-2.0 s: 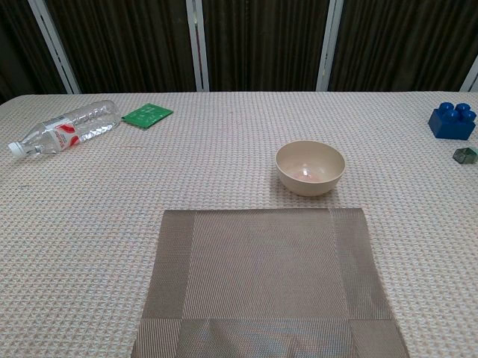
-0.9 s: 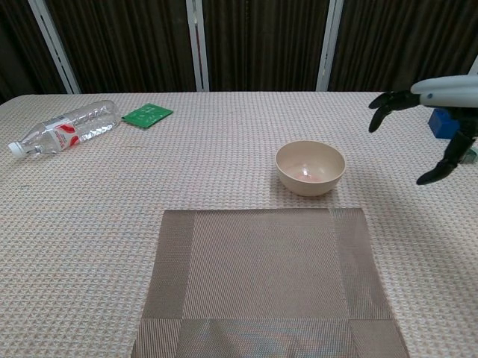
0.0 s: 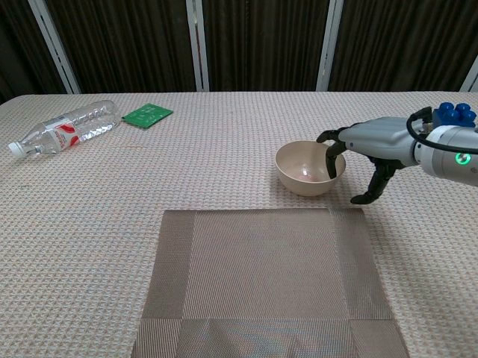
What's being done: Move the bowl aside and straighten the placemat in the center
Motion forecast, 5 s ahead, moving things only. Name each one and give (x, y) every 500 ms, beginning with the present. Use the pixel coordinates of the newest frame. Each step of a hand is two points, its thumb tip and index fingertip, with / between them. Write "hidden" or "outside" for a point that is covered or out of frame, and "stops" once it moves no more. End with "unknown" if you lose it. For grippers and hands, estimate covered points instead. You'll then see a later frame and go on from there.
beige bowl: (310, 168) (327, 163) (401, 106) hidden (477, 163) stops
left robot hand: outside outside outside outside outside outside (0, 242)/(40, 201) (84, 319)/(103, 299) (118, 352)/(130, 340) (127, 355)/(139, 344) (133, 357)/(146, 348)
right robot hand: (353, 201)/(333, 177) (338, 182)/(335, 170) (411, 119)/(410, 105) outside outside outside outside outside outside outside outside

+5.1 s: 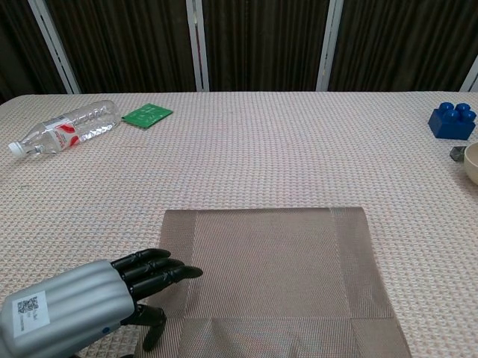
brown woven placemat: (269, 287) (273, 285) (278, 284) (275, 270) (265, 231) (245, 244) stops
left robot hand: (134, 357)/(147, 349) (143, 352)/(148, 351) (159, 310)/(163, 305) (193, 173)/(194, 168) (155, 118)/(156, 105) (99, 131)/(106, 81) (56, 121)/(60, 45) outside outside outside outside
right robot hand: outside outside outside outside outside outside outside (461, 285)/(422, 238) (422, 314)/(373, 272) (397, 305)/(358, 271) (375, 291)/(349, 268)

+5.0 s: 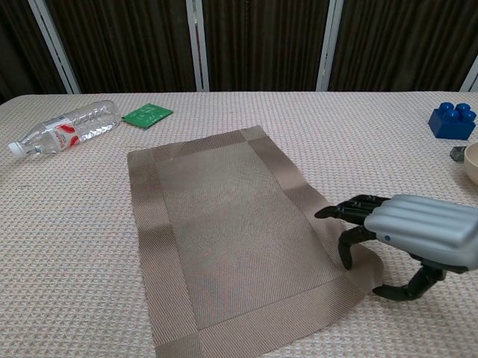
brown woven placemat: (243, 242) (249, 245) (273, 224) (289, 198) (290, 199) (287, 204) stops
left robot hand: outside outside outside outside outside (16, 159)/(20, 112) (90, 184)/(112, 146) (129, 195)/(146, 164) (130, 196)/(146, 168) (124, 192)/(142, 165) (131, 193)/(146, 172)
right robot hand: (375, 291)/(349, 268) (379, 288)/(375, 280) (411, 210)/(405, 202) (398, 137)/(390, 131) (409, 125)/(341, 72) outside outside outside outside outside outside

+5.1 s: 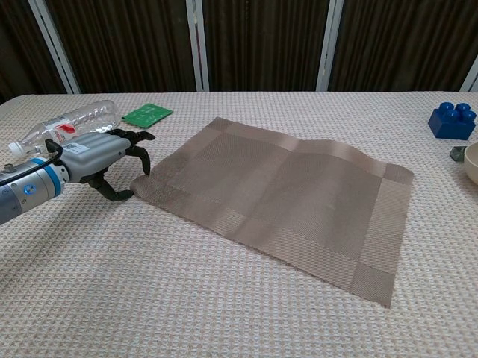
brown woven placemat: (287, 204) (287, 204) (288, 205) (286, 211) (275, 225) (251, 241) (241, 246) stops
left robot hand: (132, 193)/(147, 174) (142, 195)/(155, 181) (145, 198)/(150, 190) (141, 211)/(144, 206) (123, 242)/(126, 236) (91, 280)/(96, 273) (68, 284)/(87, 259) (25, 280)/(102, 181) outside outside outside

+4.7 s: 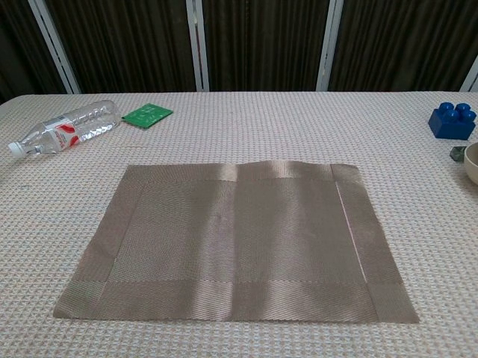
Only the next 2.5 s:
beige bowl: (477, 166) (477, 166) (477, 157) (422, 157) (339, 177) (265, 207)
right robot hand: outside outside outside outside (363, 204)/(357, 187) (294, 231)/(287, 219)

